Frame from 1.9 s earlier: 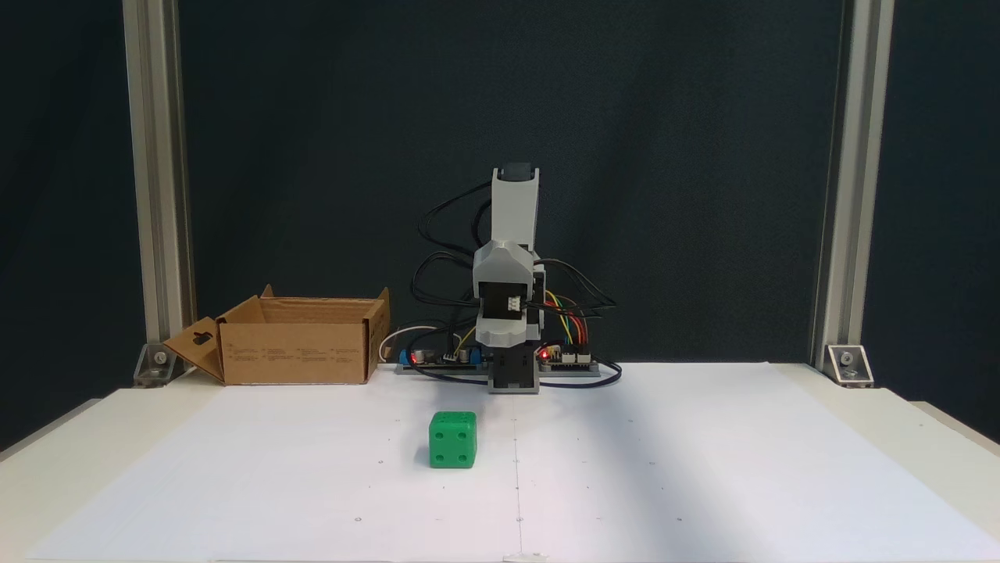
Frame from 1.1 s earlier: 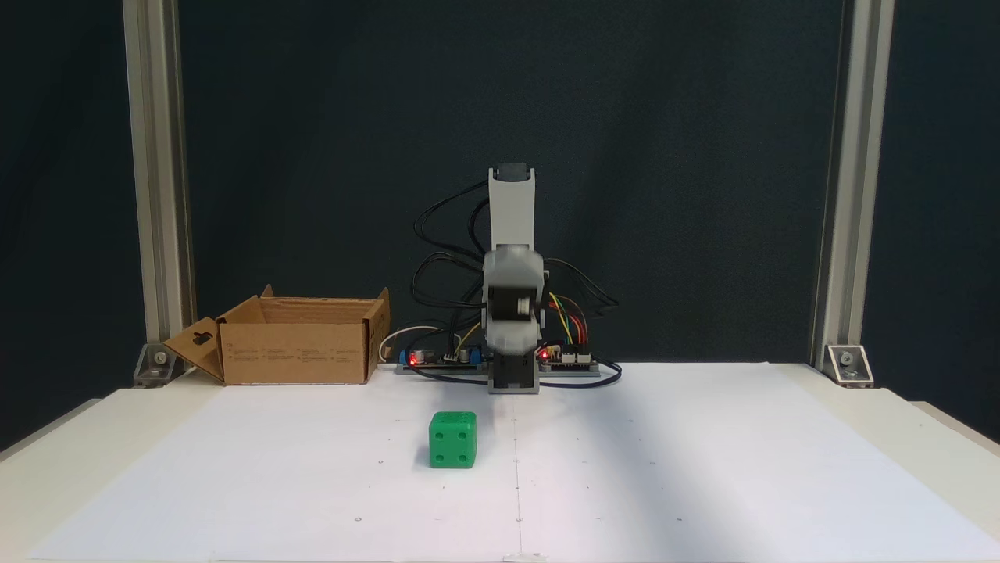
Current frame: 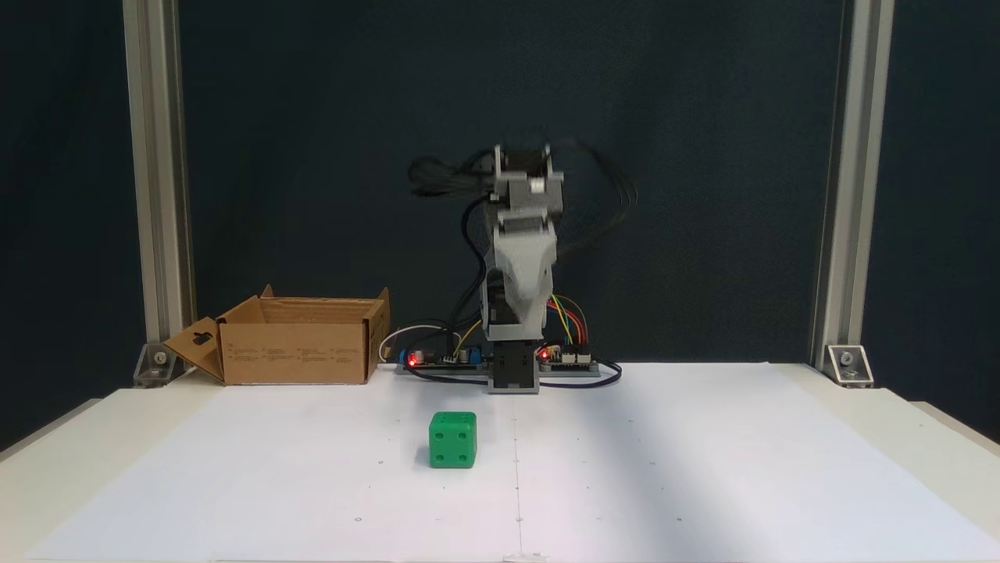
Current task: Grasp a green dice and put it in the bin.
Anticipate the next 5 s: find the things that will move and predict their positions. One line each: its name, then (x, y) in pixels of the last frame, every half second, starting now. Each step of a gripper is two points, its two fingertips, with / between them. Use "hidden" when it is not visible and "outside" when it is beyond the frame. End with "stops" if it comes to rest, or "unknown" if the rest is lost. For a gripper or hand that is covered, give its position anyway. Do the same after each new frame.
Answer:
grey robot gripper: (527, 308)/(523, 328) (484, 335)/(503, 335) (450, 289)/(484, 302) (414, 296)/(451, 302) (428, 310)/(450, 309) (443, 340)/(459, 332) (447, 353)/(461, 343) (446, 359)/(463, 349) (448, 386)/(464, 372) (450, 414)/(465, 396) (445, 433)/(463, 412)

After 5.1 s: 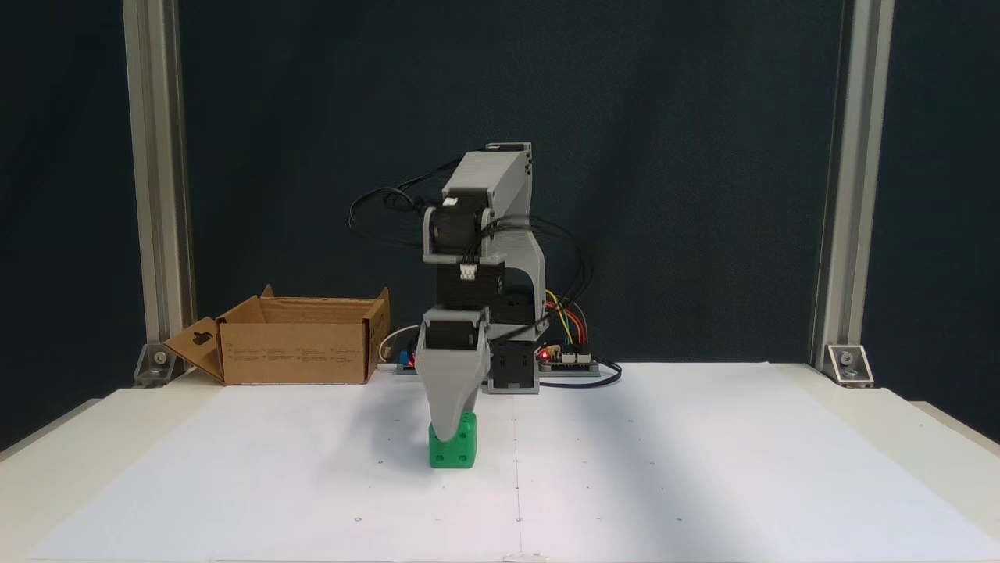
green dice: (453, 439) (453, 439) (453, 439) (453, 439) (453, 392) (443, 307) (393, 269) (330, 260) hidden hidden hidden
grey robot gripper: (444, 438)/(462, 416) (442, 449)/(461, 426) (440, 459)/(460, 435) (442, 464)/(459, 440) (445, 417)/(459, 397) (433, 327)/(452, 315) (373, 282)/(408, 278) (297, 276)/(347, 280) (285, 295)/(342, 300) (273, 314)/(336, 319) (250, 289)/(316, 306)

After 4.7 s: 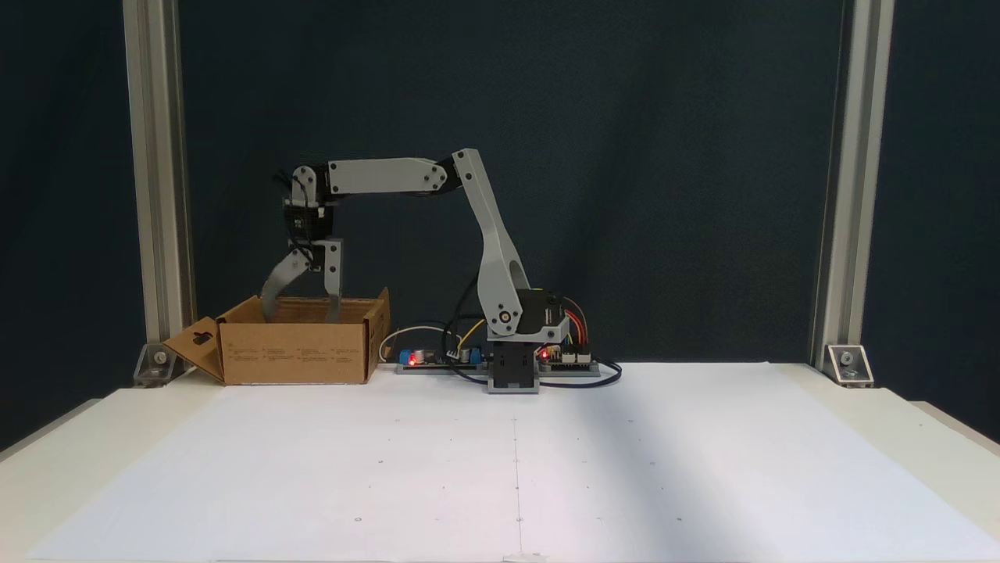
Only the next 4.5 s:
grey robot gripper: (269, 321)/(334, 325) (240, 274)/(307, 297) (245, 233)/(304, 275) (324, 206)/(357, 265) (469, 215)/(461, 285) (503, 300)/(488, 365) (497, 290)/(490, 371) (499, 290)/(497, 376) (503, 305)/(505, 389) (506, 247)/(509, 335)

